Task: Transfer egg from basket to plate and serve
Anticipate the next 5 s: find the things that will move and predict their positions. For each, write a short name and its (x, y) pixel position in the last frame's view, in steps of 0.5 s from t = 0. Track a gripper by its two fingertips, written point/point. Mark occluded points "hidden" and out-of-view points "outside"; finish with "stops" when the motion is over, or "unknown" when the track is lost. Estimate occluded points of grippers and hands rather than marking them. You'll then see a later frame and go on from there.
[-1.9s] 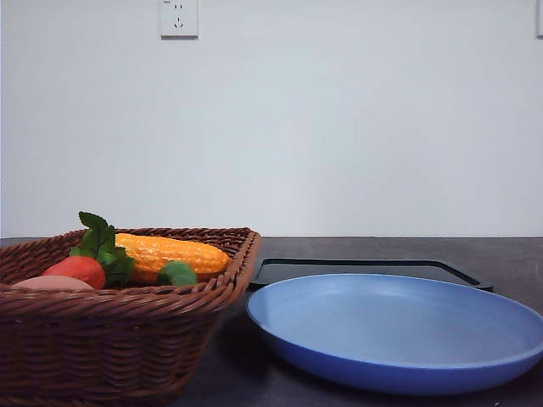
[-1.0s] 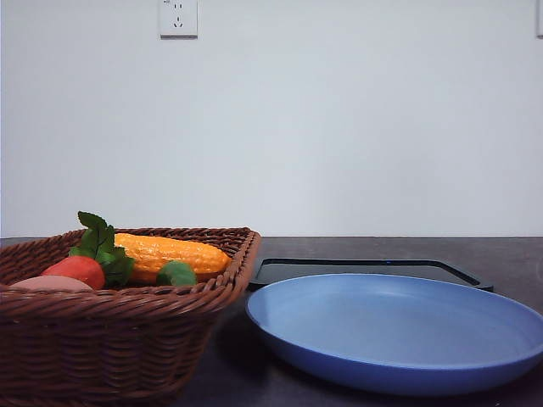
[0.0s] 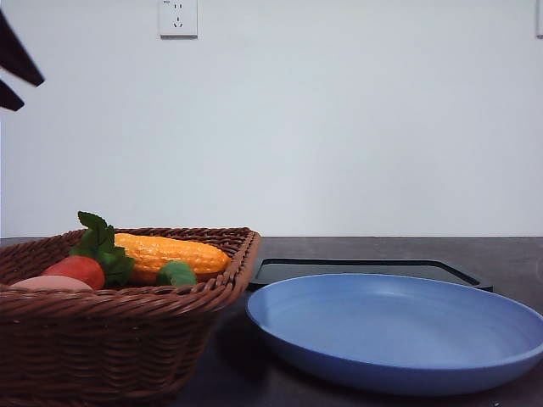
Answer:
blue plate: (397, 333) (397, 333) (398, 333) (406, 299) (413, 246) (420, 182) (421, 99) (426, 95) (395, 124) (344, 160) (326, 175)
brown egg: (52, 302) (52, 302) (52, 302) (50, 300) (52, 301) (51, 302) (50, 297) (51, 273) (149, 99) (256, 35) (318, 142)
robot's left gripper: (25, 112)/(47, 84) (25, 112)/(49, 82) (22, 114)/(47, 84) (13, 123)/(39, 87) (44, 141)/(63, 122) (62, 238)/(71, 244) (59, 316)/(69, 330) (66, 322)/(72, 330) (168, 85)/(180, 79) (281, 6)/outside (343, 156)/(365, 144)
robot's right gripper: outside (528, 270)/outside (485, 323)/(493, 328) (508, 308)/(508, 308) (512, 213)/(512, 213) (535, 180)/(535, 180) (515, 73)/(515, 73) (515, 59)/(515, 59) (493, 125)/(493, 125) (425, 178)/(425, 178) (418, 180)/(418, 180)

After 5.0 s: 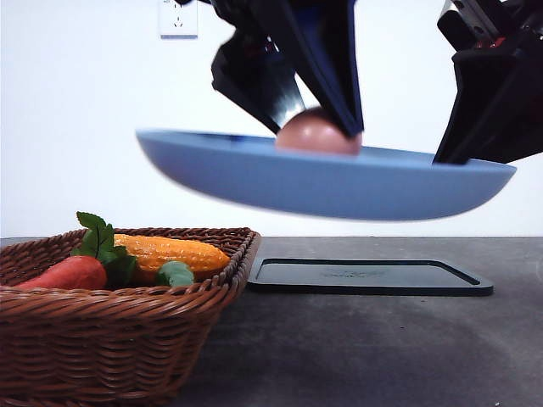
blue plate: (326, 175) (333, 181) (365, 185) (375, 226) (369, 252) (366, 261) stops
brown egg: (318, 142) (356, 153) (442, 159) (377, 209) (355, 244) (332, 254) (315, 252) (311, 252) (319, 255) (327, 256) (328, 256)
robot's left gripper: (343, 156)/(365, 144) (346, 162)/(387, 139) (263, 23)/outside outside outside outside outside (128, 20)/(128, 20) (83, 59)/(83, 59) (24, 82)/(24, 82) (24, 76)/(24, 76)
robot's right gripper: (418, 180)/(418, 180) (426, 185)/(426, 185) (455, 194)/(455, 194) (447, 228)/(447, 228) (421, 248)/(421, 248) (419, 261)/(433, 269) (450, 243)/(462, 249) (460, 119)/(460, 119) (438, 40)/(438, 40) (471, 97)/(471, 97) (469, 98)/(469, 98)

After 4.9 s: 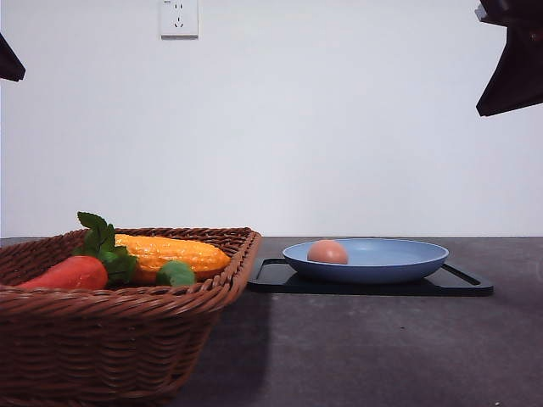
robot's left gripper: (24, 76)/(24, 76) outside outside outside stops
robot's right gripper: (470, 101)/(470, 101) (468, 94)/(468, 94) (468, 94)/(468, 94) (468, 94)/(468, 94) (468, 94)/(468, 94) (468, 94)/(468, 94) (528, 70)/(528, 70) outside outside stops

